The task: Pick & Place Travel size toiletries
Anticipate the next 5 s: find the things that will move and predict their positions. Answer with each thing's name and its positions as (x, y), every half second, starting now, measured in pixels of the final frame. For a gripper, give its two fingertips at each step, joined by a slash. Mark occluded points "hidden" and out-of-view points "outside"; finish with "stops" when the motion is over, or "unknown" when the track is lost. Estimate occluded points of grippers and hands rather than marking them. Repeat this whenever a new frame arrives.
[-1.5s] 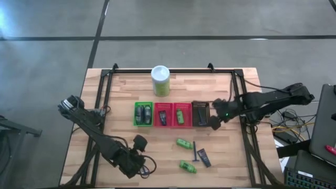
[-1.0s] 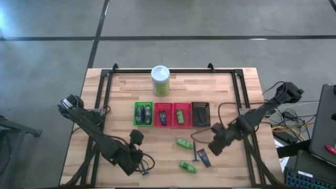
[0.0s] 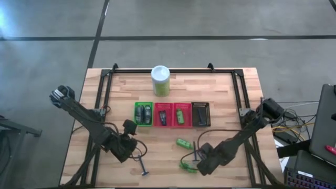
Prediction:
dark blue tube: (204, 157) hidden hidden hidden hidden hidden hidden (169, 140) (164, 136) (163, 130) (167, 131)
robot's left gripper: (137, 134)/(133, 143) (137, 133)/(133, 143) (137, 133)/(134, 143) (137, 132)/(134, 142) (137, 132)/(134, 142) (137, 132)/(135, 142) (137, 130)/(137, 140) (137, 130)/(138, 140) (139, 132)/(142, 141) (144, 126)/(146, 132) (152, 130)/(152, 130)
robot's right gripper: (204, 168)/(213, 160) (203, 167)/(212, 159) (204, 168)/(213, 159) (204, 166)/(212, 160) (204, 165)/(209, 161) (204, 167)/(207, 165) (185, 154)/(187, 151) (170, 148)/(173, 146) (163, 143)/(166, 141) (164, 138)/(165, 136) (170, 138)/(171, 135)

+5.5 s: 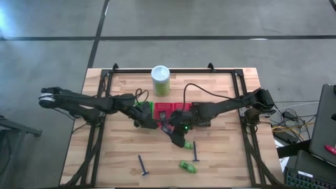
dark blue tube: (168, 131) (168, 132) (169, 133) (169, 133) (169, 132) (166, 125) (164, 118) (162, 113) (163, 113) stops
robot's left gripper: (156, 127)/(158, 126) (162, 130)/(165, 129) (165, 128)/(167, 127) (165, 128)/(166, 127) (166, 128)/(166, 128) (165, 126)/(165, 126) (157, 107)/(157, 107) (159, 113)/(159, 113) (161, 114)/(161, 115) (156, 115)/(158, 123) (145, 118)/(148, 126)
robot's right gripper: (171, 139)/(172, 135) (172, 140)/(172, 136) (172, 140)/(173, 137) (173, 140)/(173, 136) (173, 140)/(173, 136) (177, 136)/(180, 128) (188, 121)/(194, 110) (191, 117)/(198, 108) (192, 118)/(199, 109) (194, 124)/(201, 113) (200, 145)/(209, 138)

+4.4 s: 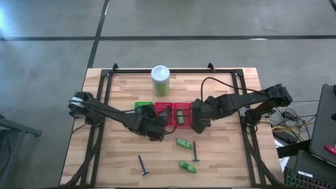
blue razor: (195, 152) (195, 152) (195, 152) (195, 152) (196, 151) hidden (202, 115) stops
robot's left gripper: (158, 116)/(159, 122) (147, 119)/(150, 127) (142, 117)/(145, 125) (142, 116)/(144, 125) (141, 116)/(143, 124) (141, 115)/(143, 124) (141, 113)/(143, 121) (141, 112)/(143, 120) (141, 111)/(143, 119) (138, 114)/(140, 122) (138, 114)/(140, 122)
robot's right gripper: (193, 121)/(200, 110) (202, 139)/(211, 131) (191, 155)/(202, 151) (190, 157)/(199, 153) (194, 155)/(198, 153) (203, 142)/(204, 141) (199, 113)/(200, 113) (199, 116)/(200, 116) (199, 115)/(202, 114) (193, 125)/(199, 120) (194, 166)/(197, 155)

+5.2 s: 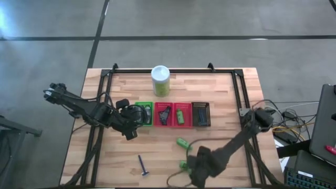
green bottle: (188, 167) (188, 167) (188, 167) hidden hidden (190, 127) (184, 117) stops
robot's right gripper: (194, 173)/(197, 161) (192, 180)/(194, 166) (193, 177)/(196, 166) (190, 172)/(192, 164) (190, 169)/(191, 162) (190, 132)/(195, 129) (183, 117)/(188, 117) (180, 118)/(188, 117) (185, 148)/(189, 139) (183, 150)/(186, 142) (182, 145)/(184, 140)

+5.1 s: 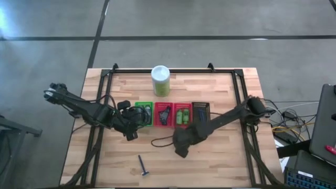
blue razor: (143, 166) (143, 166) (143, 166) (143, 166) (143, 166) (143, 166) (144, 165) (154, 144) (165, 109) (167, 110) (170, 113)
robot's left gripper: (138, 116)/(140, 124) (139, 115)/(141, 123) (138, 116)/(140, 124) (130, 137)/(126, 145) (141, 157)/(135, 163) (142, 159)/(138, 162) (141, 159)/(140, 160) (153, 146)/(152, 147) (163, 110)/(163, 111) (165, 111)/(165, 112) (168, 118)/(167, 120)
robot's right gripper: (182, 143)/(184, 139) (175, 114)/(180, 113) (175, 116)/(184, 114) (179, 126)/(187, 119) (187, 133)/(194, 125) (189, 135)/(195, 127) (190, 136)/(195, 129) (187, 138)/(190, 131) (188, 112)/(193, 105) (177, 106)/(182, 99) (172, 115)/(177, 105)

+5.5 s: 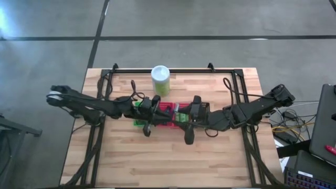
blue razor: (175, 113) (177, 114) (178, 113) (179, 113) (187, 113) (199, 115) (201, 117) stops
robot's left gripper: (172, 116)/(171, 117) (175, 118)/(175, 119) (176, 118)/(175, 119) (176, 118)/(175, 120) (175, 114)/(175, 124) (166, 111)/(169, 120) (162, 110)/(165, 119) (162, 110)/(164, 119) (155, 109)/(156, 119) (137, 101)/(137, 111) (140, 109)/(136, 118)
robot's right gripper: (172, 120)/(175, 110) (175, 118)/(177, 111) (176, 115)/(177, 112) (177, 114)/(177, 113) (184, 106)/(185, 105) (198, 111)/(199, 110) (201, 117)/(202, 117) (197, 115)/(201, 115) (194, 113)/(199, 108) (214, 106)/(215, 101) (213, 120)/(210, 115)

